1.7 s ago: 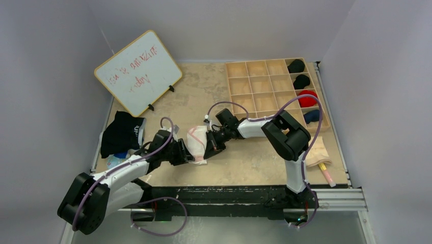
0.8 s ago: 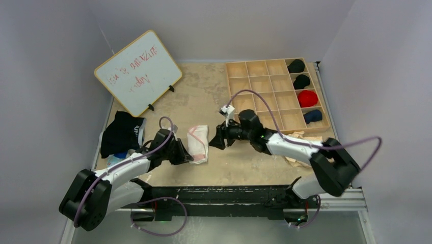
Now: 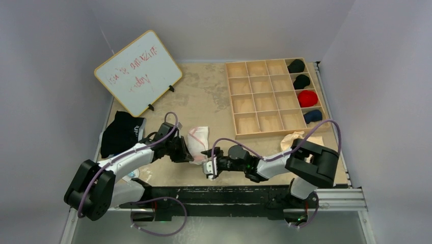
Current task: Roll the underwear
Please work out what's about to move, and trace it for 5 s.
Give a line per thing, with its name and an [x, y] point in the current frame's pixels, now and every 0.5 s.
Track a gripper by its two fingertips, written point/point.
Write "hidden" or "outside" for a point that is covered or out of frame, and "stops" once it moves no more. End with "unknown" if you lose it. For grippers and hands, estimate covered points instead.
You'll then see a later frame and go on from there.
robot's right gripper: [201, 166]/[200, 152] [202, 167]/[200, 158] [202, 167]/[199, 157] [202, 170]/[199, 161] [200, 169]/[198, 160] [199, 165]/[199, 161] [200, 163]/[200, 162] [198, 165]/[198, 163] [198, 165]/[198, 163] [199, 167]/[199, 161] [202, 169]/[201, 157]

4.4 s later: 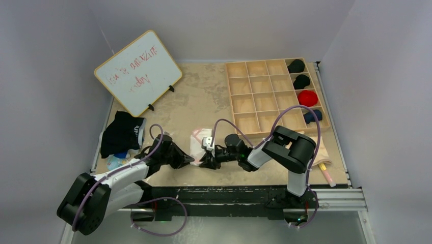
robot's left gripper: [191, 160]/[192, 159] [190, 160]/[191, 159] [190, 161]/[190, 160] [187, 163]/[191, 159] [181, 161]/[189, 154] [182, 159]/[190, 152] [186, 159]/[195, 155] [192, 157]/[197, 155] [195, 154]/[196, 153] stops
robot's right gripper: [198, 166]/[199, 162] [201, 168]/[201, 156] [197, 167]/[196, 159] [196, 164]/[196, 163] [198, 165]/[198, 164] [198, 159]/[199, 159] [202, 157]/[202, 157] [203, 157]/[203, 157] [202, 154]/[204, 155] [208, 154]/[213, 144] [202, 163]/[201, 153]

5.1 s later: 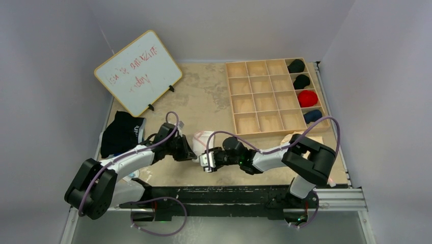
white underwear with pink trim: [203, 146] [201, 149] [199, 152] [196, 152] [196, 152] [196, 153] [197, 152] [198, 151] [198, 151] [197, 153] [195, 156]
robot's left gripper: [195, 157]/[196, 156] [195, 157]/[197, 157] [190, 155]/[198, 152] [185, 162]/[195, 158] [185, 164]/[192, 159] [189, 163]/[191, 161] [191, 160]/[192, 159] [192, 160]/[193, 159] [192, 160]/[193, 159] [187, 161]/[194, 157] [181, 160]/[190, 154]
robot's right gripper: [202, 163]/[201, 154] [203, 160]/[203, 159] [201, 165]/[201, 165] [197, 164]/[197, 164] [199, 164]/[199, 163] [199, 163]/[199, 162] [203, 161]/[204, 153] [201, 164]/[199, 154] [201, 166]/[200, 158] [201, 163]/[200, 162] [198, 167]/[198, 166]

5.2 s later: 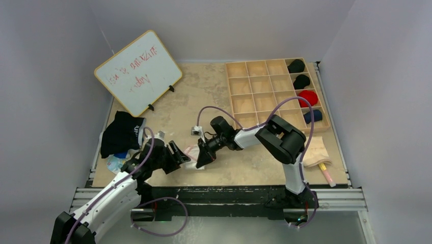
white underwear with pink trim: [194, 157] [195, 157] [196, 157] [195, 155] [195, 154] [195, 155] [194, 157] [193, 166] stops
robot's left gripper: [181, 165]/[190, 159] [183, 167]/[191, 162] [189, 165]/[191, 163] [190, 163]/[192, 161] [190, 163]/[192, 161] [190, 162]/[192, 161] [182, 163]/[191, 156] [185, 162]/[190, 157] [177, 162]/[187, 154] [182, 168]/[190, 161] [185, 171]/[190, 167]
robot's right gripper: [196, 166]/[196, 165] [199, 165]/[199, 164] [198, 164]/[200, 161] [206, 158]/[208, 147] [201, 165]/[199, 154] [200, 162]/[200, 160] [198, 165]/[198, 164] [195, 174]/[194, 173] [197, 170]/[197, 170] stops

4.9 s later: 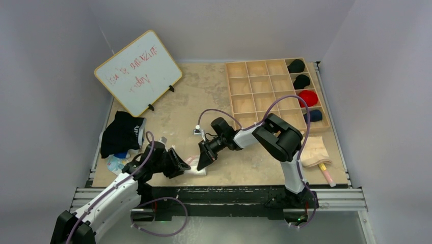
robot's left gripper: [185, 171]/[190, 167] [188, 169]/[190, 167] [189, 168]/[192, 166] [189, 168]/[191, 166] [184, 163]/[192, 157] [183, 164]/[191, 158] [187, 166]/[194, 160] [191, 162]/[194, 159] [189, 162]/[193, 159] [188, 162]/[193, 159] [187, 161]/[195, 155]
robot's right gripper: [198, 169]/[198, 168] [200, 166]/[203, 159] [197, 173]/[196, 160] [199, 173]/[199, 166] [200, 169]/[200, 167] [199, 165]/[199, 164] [201, 163]/[201, 162] [203, 160]/[205, 154] [196, 167]/[196, 157] [197, 164]/[197, 162] [196, 160]/[196, 159]

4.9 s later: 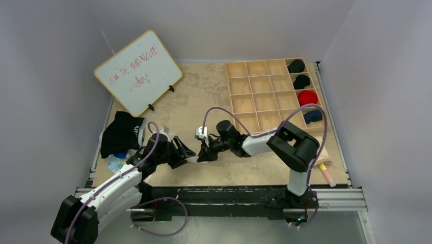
white underwear with pink trim: [197, 159] [199, 159] [199, 158] [198, 158] [196, 158] [195, 157] [194, 155] [194, 155] [215, 137] [261, 111] hidden
robot's left gripper: [187, 160]/[195, 154] [188, 163]/[195, 157] [191, 159]/[196, 155] [191, 159]/[195, 155] [191, 159]/[195, 155] [188, 158]/[193, 154] [182, 157]/[191, 151] [182, 159]/[191, 152] [162, 152]/[174, 141] [166, 154]/[178, 144] [173, 152]/[186, 143]
robot's right gripper: [197, 160]/[197, 159] [199, 159]/[199, 158] [200, 158]/[201, 152] [196, 162]/[196, 148] [196, 162]/[196, 150] [196, 160]/[195, 153] [196, 159]/[196, 151] [196, 156]/[196, 154] [214, 139]/[216, 137] [251, 106]/[254, 105] [294, 102]/[296, 102]

